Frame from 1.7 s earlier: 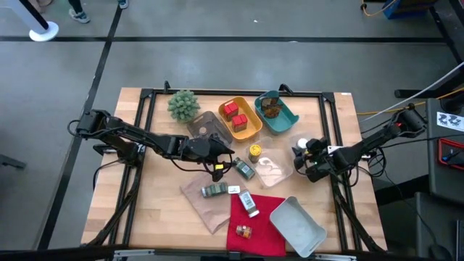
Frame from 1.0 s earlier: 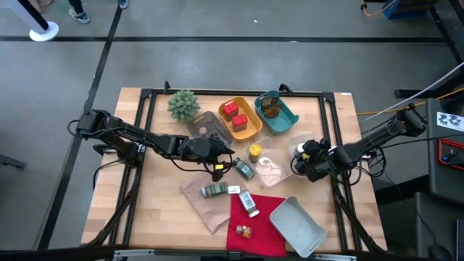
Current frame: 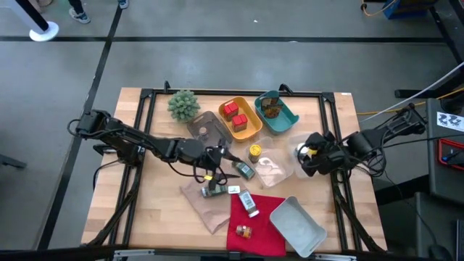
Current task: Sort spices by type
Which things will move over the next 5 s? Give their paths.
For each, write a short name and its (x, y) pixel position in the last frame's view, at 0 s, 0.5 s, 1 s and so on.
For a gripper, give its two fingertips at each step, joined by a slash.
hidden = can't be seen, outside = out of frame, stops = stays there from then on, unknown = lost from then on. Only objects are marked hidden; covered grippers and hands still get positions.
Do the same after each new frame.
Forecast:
white-capped spice bottle with label: (249, 203) (249, 203) (249, 203) (249, 203) (249, 203) (249, 204) (253, 202) (260, 197) (266, 188) (270, 182) (273, 181)
robot's left gripper: (243, 163)/(240, 176) (257, 178)/(252, 190) (253, 190)/(245, 199) (251, 193)/(243, 201) (251, 193)/(242, 200) (249, 193)/(241, 201) (249, 194)/(243, 200) (256, 189)/(251, 197) (262, 183)/(259, 191) (265, 176)/(263, 185) (265, 176)/(264, 185)
robot's right gripper: (299, 157)/(306, 147) (292, 157)/(297, 146) (292, 158)/(297, 146) (291, 158)/(297, 146) (291, 158)/(297, 146) (291, 158)/(297, 146) (291, 158)/(297, 146) (288, 167)/(290, 154) (285, 187)/(284, 173) (280, 190)/(280, 177) (282, 189)/(284, 177)

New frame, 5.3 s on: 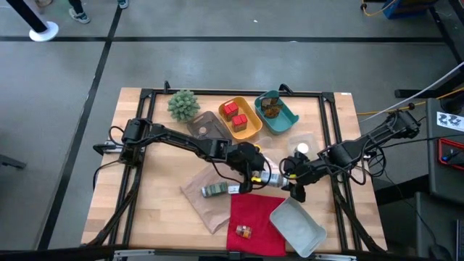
white-capped spice bottle with label: (274, 180) (274, 179) (274, 179) (273, 179) (273, 178) (283, 172) (304, 160) (309, 160) (310, 162) (310, 165) (309, 169)
robot's left gripper: (267, 176)/(265, 185) (267, 176)/(265, 185) (265, 178)/(264, 187) (264, 179)/(263, 189) (265, 177)/(262, 190) (256, 175)/(254, 188) (251, 166)/(248, 179) (250, 163)/(247, 175) (251, 164)/(248, 177) (251, 166)/(248, 179) (250, 171)/(246, 184)
robot's right gripper: (282, 188)/(284, 176) (282, 186)/(283, 176) (279, 186)/(281, 176) (277, 185)/(279, 175) (278, 184)/(280, 174) (287, 182)/(289, 172) (312, 166)/(316, 156) (318, 167)/(323, 157) (321, 169)/(326, 160) (318, 172)/(322, 163) (316, 176)/(319, 166)

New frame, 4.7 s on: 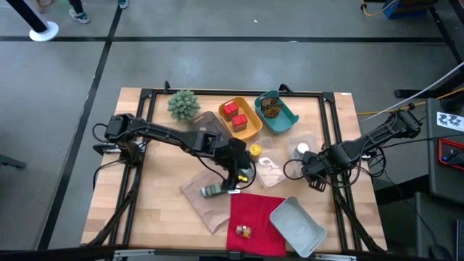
robot's left gripper: (250, 168)/(247, 181) (251, 171)/(247, 185) (251, 171)/(247, 184) (242, 168)/(240, 180) (212, 171)/(213, 184) (208, 179)/(210, 192) (205, 184)/(208, 196) stops
robot's right gripper: (316, 175)/(319, 166) (315, 175)/(318, 165) (316, 176)/(319, 164) (319, 177)/(322, 165) (309, 174)/(312, 162) (306, 175)/(309, 162) (305, 175)/(308, 163) (298, 176)/(301, 164) stops

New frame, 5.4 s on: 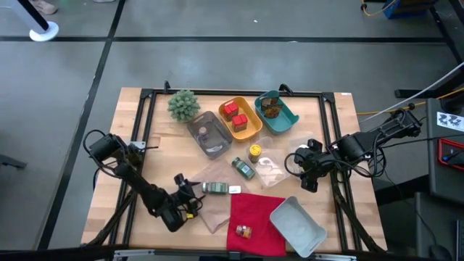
green-capped spice bottle: (215, 188) (217, 188) (217, 188) (218, 187) (218, 187) (218, 188) (229, 188) (239, 188) (243, 187) (245, 184) (243, 182)
robot's left gripper: (201, 183)/(206, 195) (205, 183)/(209, 195) (211, 180)/(214, 193) (210, 180)/(214, 191) (211, 183)/(214, 194) (212, 185)/(213, 193) (220, 189)/(221, 199) (232, 185)/(232, 194) (236, 181)/(235, 190) (237, 180)/(236, 188) (238, 176)/(238, 185)
robot's right gripper: (296, 176)/(298, 163) (295, 174)/(298, 161) (295, 174)/(298, 161) (295, 174)/(298, 161) (295, 174)/(297, 162) (293, 175)/(296, 163) (278, 179)/(279, 166) (257, 192)/(257, 179) (249, 185)/(249, 174) (247, 191)/(247, 180) (246, 190)/(246, 181)

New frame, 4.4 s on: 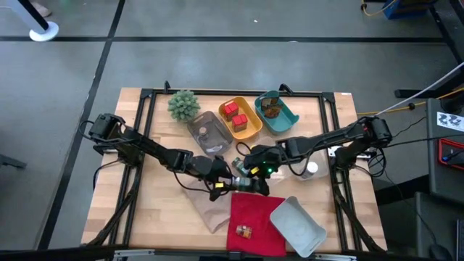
green-capped spice bottle: (245, 184) (243, 182) (241, 180) (240, 179) (242, 179) (254, 183) (270, 194) (283, 208) (295, 223) (295, 223) (291, 218)
robot's left gripper: (236, 180)/(236, 188) (238, 177)/(238, 186) (242, 173)/(242, 182) (244, 169)/(243, 179) (244, 168)/(243, 180) (240, 164)/(238, 177) (240, 164)/(238, 178) (238, 169)/(236, 182) (236, 176)/(233, 189) stops
robot's right gripper: (247, 190)/(247, 180) (246, 190)/(246, 181) (245, 192)/(245, 183) (241, 190)/(241, 181) (243, 189)/(243, 181) (256, 191)/(256, 181) (267, 201)/(270, 191) (284, 216)/(287, 207) (294, 232)/(296, 221) (291, 230)/(294, 220) (286, 221)/(290, 211)

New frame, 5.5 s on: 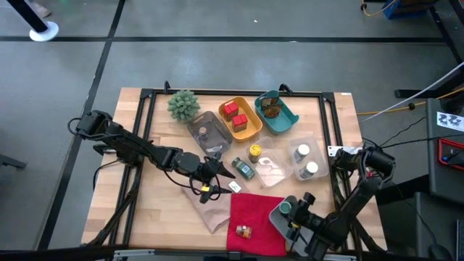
robot's right gripper: (281, 212)/(286, 203) (282, 212)/(287, 202) (285, 215)/(290, 205) (290, 219)/(295, 209) (297, 226)/(301, 215) (297, 233)/(300, 222) (295, 241)/(295, 228) (290, 244)/(287, 230) (274, 230)/(273, 217) (262, 234)/(260, 221) (252, 234)/(250, 221)

